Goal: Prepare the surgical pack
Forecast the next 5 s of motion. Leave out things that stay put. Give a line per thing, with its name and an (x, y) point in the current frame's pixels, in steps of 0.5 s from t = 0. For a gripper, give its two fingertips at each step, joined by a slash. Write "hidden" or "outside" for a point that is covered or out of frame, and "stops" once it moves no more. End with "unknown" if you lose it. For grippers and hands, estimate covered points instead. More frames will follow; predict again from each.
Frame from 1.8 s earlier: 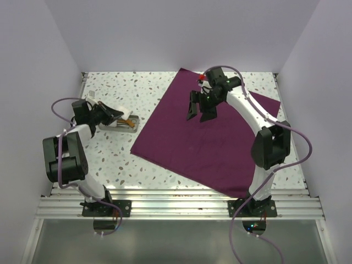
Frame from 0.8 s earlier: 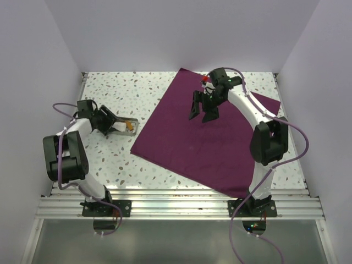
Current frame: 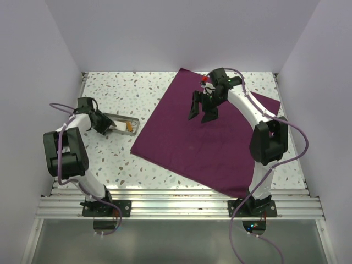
white gauze pad: (120, 126) (120, 125) (119, 126) (144, 118) (176, 114) (192, 120) (198, 126) (196, 127) (194, 128) (183, 131) (176, 133)
metal instrument tray: (120, 124) (122, 122) (122, 123) (147, 117) (180, 113) (196, 120) (202, 125) (199, 126) (197, 126) (184, 128) (174, 130)
purple cloth: (207, 132) (207, 132) (207, 132) (207, 132) (207, 132) (207, 132) (207, 132) (207, 132) (207, 132) (190, 131) (177, 130)
robot's left gripper: (112, 130)/(115, 126) (115, 129)/(116, 127) (115, 128)/(115, 128) (134, 118)/(134, 118) (175, 116)/(175, 116) (193, 125)/(193, 125) (193, 127)/(197, 125) (166, 120)/(168, 119) (157, 128)/(160, 128) (149, 157)/(151, 156) (151, 147)/(156, 145)
robot's right gripper: (189, 119)/(201, 122) (189, 119)/(202, 122) (189, 118)/(202, 122) (195, 116)/(208, 120) (223, 122)/(235, 129) (227, 128)/(238, 136) (226, 129)/(238, 137) (229, 133)/(235, 137) (224, 134)/(228, 136) (207, 124)/(211, 126) (194, 111)/(200, 113)

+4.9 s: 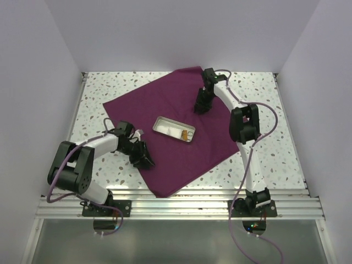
white gauze pad: (175, 133) (177, 135) (179, 138) (181, 141) (181, 141) (181, 141) (181, 140) (182, 137) stops
metal instrument tray: (174, 129) (176, 132) (178, 135) (180, 137) (180, 137) (180, 137) (180, 137) (181, 134) stops
purple cloth: (176, 130) (179, 131) (182, 133) (184, 135) (184, 135) (184, 135) (184, 135) (184, 135) (184, 135) (183, 134) (182, 133)
robot's left gripper: (150, 166)/(154, 164) (141, 110)/(148, 107) (138, 127)/(143, 125) (141, 138)/(147, 135) (149, 131)/(158, 127) (156, 135)/(163, 132) (160, 135)/(163, 134) (161, 134)/(163, 133) (156, 130)/(164, 127) (149, 130)/(149, 130) (148, 133)/(148, 133)
robot's right gripper: (195, 112)/(200, 114) (203, 113)/(213, 116) (220, 129)/(229, 132) (226, 133)/(237, 137) (198, 132)/(213, 136) (196, 139)/(206, 142) (197, 139)/(200, 140) (198, 136)/(202, 136) (199, 129)/(213, 133) (222, 137)/(222, 137) (212, 128)/(212, 128)

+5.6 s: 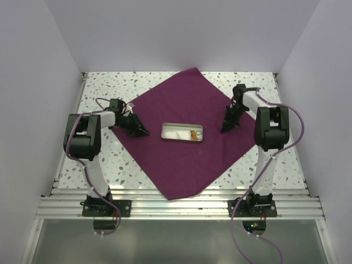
purple cloth: (186, 132) (186, 132) (186, 132) (186, 132) (186, 132) (186, 129) (186, 122) (186, 119) (186, 115) stops
robot's left gripper: (148, 134)/(149, 133) (145, 136)/(148, 133) (139, 130)/(143, 128) (138, 132)/(143, 129) (141, 134)/(145, 131) (141, 132)/(145, 129) (136, 126)/(140, 124) (132, 124)/(137, 122) stops
robot's right gripper: (222, 132)/(223, 132) (216, 129)/(227, 133) (202, 172)/(215, 173) (195, 185)/(208, 193) (190, 187)/(200, 195) (189, 187)/(191, 188) (191, 144)/(191, 145) (193, 114)/(193, 115) (191, 109)/(192, 109) (195, 107)/(195, 108) (194, 94)/(198, 101)

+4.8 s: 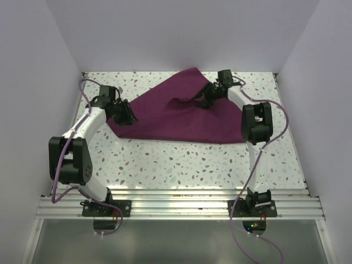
purple cloth: (186, 113) (186, 113) (186, 113) (185, 114) (182, 120) (181, 120) (181, 120) (181, 120) (183, 120) (188, 119) (189, 119)
robot's left gripper: (133, 123)/(137, 121) (133, 124)/(138, 122) (132, 118)/(137, 116) (132, 121)/(133, 120) (129, 131)/(131, 129) (129, 127)/(131, 126) (131, 129)/(133, 128) (132, 131)/(134, 129) (132, 131)/(134, 130) (132, 131)/(134, 130) (125, 124)/(129, 122)
robot's right gripper: (192, 99)/(196, 105) (197, 99)/(204, 105) (224, 113)/(231, 117) (224, 127)/(229, 130) (223, 131)/(229, 135) (205, 106)/(214, 109) (187, 104)/(198, 107) (176, 109)/(184, 109) (185, 108)/(187, 108) (188, 103)/(198, 104) (226, 110)/(235, 112)

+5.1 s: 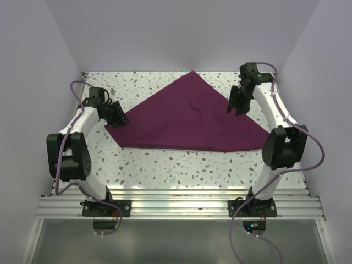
robot's left gripper: (126, 124)/(129, 122) (132, 132)/(134, 131) (130, 133)/(133, 131) (142, 136)/(142, 136) (145, 146)/(145, 146) (144, 131)/(145, 131) (141, 143)/(141, 143) (128, 137)/(128, 137) (127, 148)/(128, 147) (105, 128)/(116, 122) (103, 128)/(113, 123)
robot's right gripper: (228, 112)/(236, 115) (237, 143)/(237, 143) (238, 148)/(238, 148) (226, 134)/(227, 134) (225, 149)/(225, 149) (224, 136)/(225, 136) (224, 147)/(225, 147) (227, 145)/(228, 146) (229, 146)/(230, 147) (225, 143)/(227, 144) (224, 143)/(225, 143)

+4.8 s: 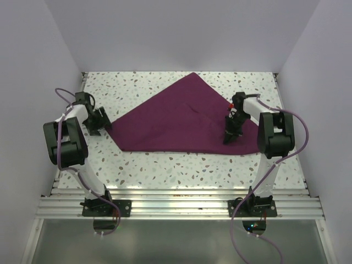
purple cloth: (190, 121) (190, 121) (190, 121) (191, 120) (197, 119) (203, 119) stops
robot's left gripper: (101, 134)/(112, 128) (106, 125)/(114, 122) (110, 126)/(111, 126) (123, 121)/(123, 121) (153, 105)/(153, 105) (200, 111)/(200, 111) (201, 118)/(201, 118) (204, 115)/(204, 115) (208, 114)/(208, 114) (208, 117)/(208, 117) (209, 121)/(209, 121)

